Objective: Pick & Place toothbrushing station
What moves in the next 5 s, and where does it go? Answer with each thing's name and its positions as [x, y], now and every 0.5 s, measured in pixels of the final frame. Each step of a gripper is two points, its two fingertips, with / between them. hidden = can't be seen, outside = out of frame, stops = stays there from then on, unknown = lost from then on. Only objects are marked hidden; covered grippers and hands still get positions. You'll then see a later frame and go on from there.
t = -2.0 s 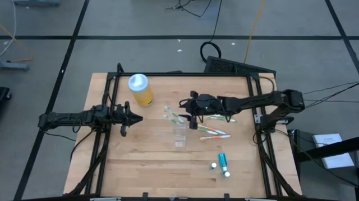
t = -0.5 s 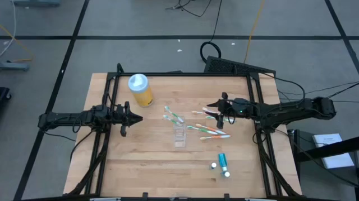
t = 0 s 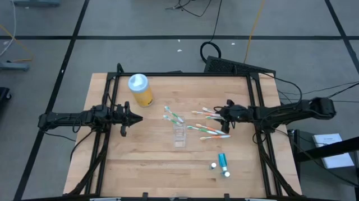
pink toothbrush: [217, 113] [217, 113] [217, 113] [217, 113] [217, 113] [217, 113] [218, 111] [219, 109] [219, 108] stops
right gripper: [215, 112]/[214, 119] [214, 115]/[213, 122] [212, 115]/[211, 122] [210, 115]/[209, 121] [209, 115]/[208, 120] [209, 115]/[208, 119] [209, 114]/[208, 117] [210, 113]/[209, 115] [210, 113]/[209, 114] [209, 112]/[209, 114] [206, 111]/[206, 113]

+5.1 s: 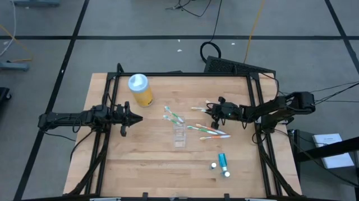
green toothbrush: [215, 114] [207, 114] [199, 115] [189, 117] [179, 119] [173, 121] stops
right gripper: [205, 111]/[205, 113] [198, 111]/[198, 113] [191, 111]/[191, 113] [181, 113]/[181, 115] [171, 116]/[171, 118] [164, 118]/[164, 120] [164, 119]/[164, 121] [165, 118]/[165, 122] [165, 117]/[165, 123] [170, 117]/[170, 124] [178, 117]/[179, 124]

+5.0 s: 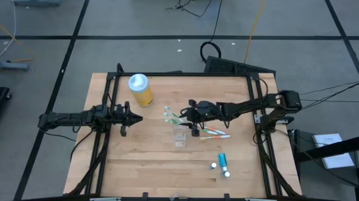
green toothbrush: [203, 130] [203, 130] [203, 130] [203, 130] [203, 130] [202, 130] [202, 129] [202, 129] [204, 126] [203, 123] [203, 122]
right gripper: [178, 117]/[179, 124] [185, 121]/[185, 128] [191, 124]/[192, 131] [189, 124]/[189, 131] [188, 124]/[188, 131] [188, 125]/[188, 130] [188, 126]/[188, 129] [188, 127]/[188, 128] [190, 123]/[190, 125] [189, 120]/[189, 122] [189, 120]/[189, 122]

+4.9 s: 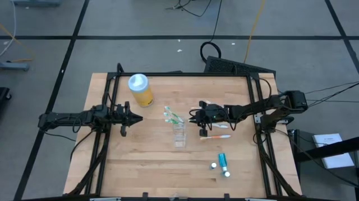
green toothbrush: [203, 122] [204, 123] [207, 122] [211, 119] [210, 119] [206, 119] [197, 117] [187, 115] [176, 112] [173, 114] [172, 117]
right gripper: [189, 120]/[189, 122] [190, 120]/[190, 122] [193, 119]/[193, 121] [197, 116]/[197, 118] [198, 115]/[198, 117] [195, 114]/[195, 117] [187, 112]/[187, 115] [177, 109]/[177, 112] [167, 106]/[167, 109] [164, 108]/[164, 111] [163, 111]/[163, 114]

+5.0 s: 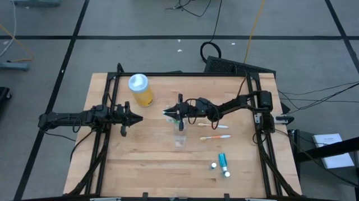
right gripper: [163, 111]/[163, 114] [163, 111]/[163, 114] [163, 110]/[163, 115] [164, 110]/[164, 115] [170, 113]/[170, 119] [172, 116]/[173, 121] [187, 123]/[188, 128] [199, 121]/[199, 125] [211, 107]/[210, 112] [216, 105]/[214, 110] [217, 106]/[215, 110]

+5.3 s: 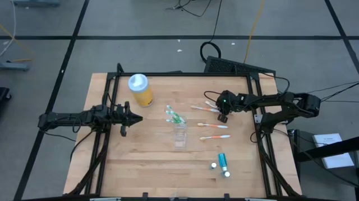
pink toothbrush: [219, 108] [219, 108] [219, 109] [211, 110] [202, 121] [201, 132] [202, 143] [201, 145] [198, 141] [192, 139] [184, 137]
right gripper: [217, 107]/[216, 109] [218, 107]/[217, 109] [218, 107]/[218, 109] [213, 110]/[212, 112] [202, 120]/[203, 122] [201, 132]/[201, 133] [202, 143]/[202, 145] [201, 145]/[202, 146] [198, 140]/[198, 142] [191, 138]/[191, 140] [183, 137]/[184, 138]

